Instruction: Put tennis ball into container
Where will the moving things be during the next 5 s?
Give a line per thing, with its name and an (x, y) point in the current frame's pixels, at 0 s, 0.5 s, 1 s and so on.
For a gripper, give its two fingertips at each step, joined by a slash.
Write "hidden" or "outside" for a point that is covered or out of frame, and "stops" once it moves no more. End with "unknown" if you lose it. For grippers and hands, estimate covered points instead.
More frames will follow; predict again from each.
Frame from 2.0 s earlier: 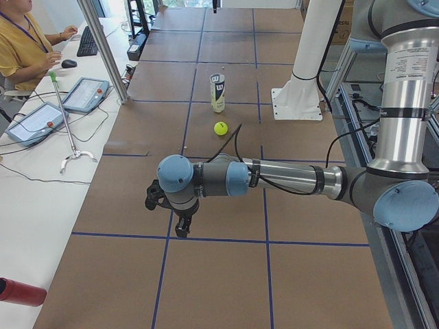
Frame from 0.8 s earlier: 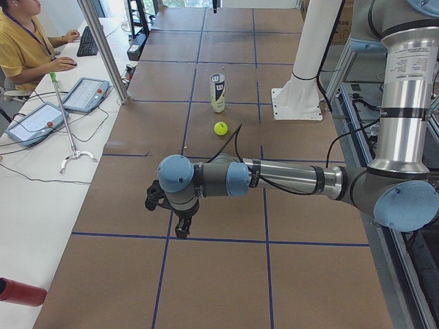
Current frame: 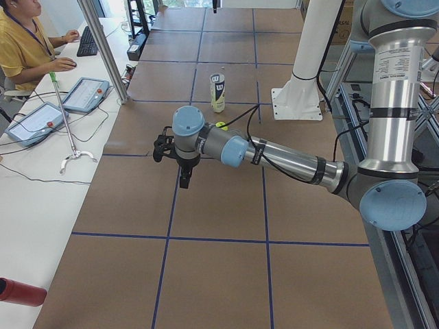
yellow tennis ball: (221, 128) (221, 128) (221, 128) (221, 128) (221, 128) (221, 128) (221, 126) (218, 103) (215, 82) (214, 72) (213, 72)
robot's left gripper: (184, 191)/(189, 169) (197, 146)/(198, 129) (213, 128)/(211, 114) (221, 130)/(217, 118) (223, 133)/(220, 121) (223, 135)/(220, 123) (223, 132)/(221, 124) (221, 104)/(218, 95) (220, 82)/(214, 74) (219, 76)/(212, 69) (219, 78)/(211, 70)

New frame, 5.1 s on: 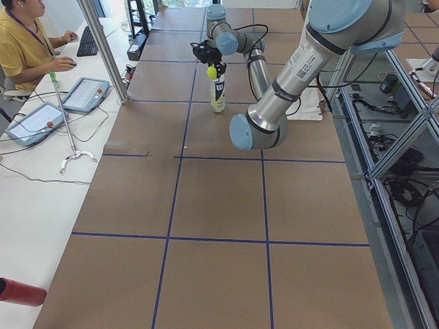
yellow tennis ball: (213, 72) (214, 73) (215, 75) (216, 78) (217, 82) hidden (217, 82) stops
robot's left gripper: (219, 78)/(211, 71) (219, 79)/(212, 72) (220, 80)/(213, 73) (221, 80)/(212, 71) (215, 82)/(207, 70) (191, 117)/(191, 102) (176, 188)/(183, 168) (183, 244)/(191, 218) (188, 246)/(194, 220) (181, 244)/(189, 218) (184, 243)/(189, 217)

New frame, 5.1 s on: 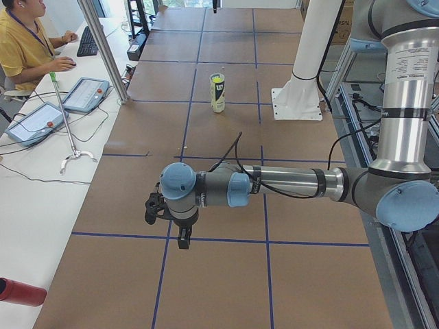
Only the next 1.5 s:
robot's left gripper: (185, 243)/(190, 217) (197, 238)/(201, 213) stops

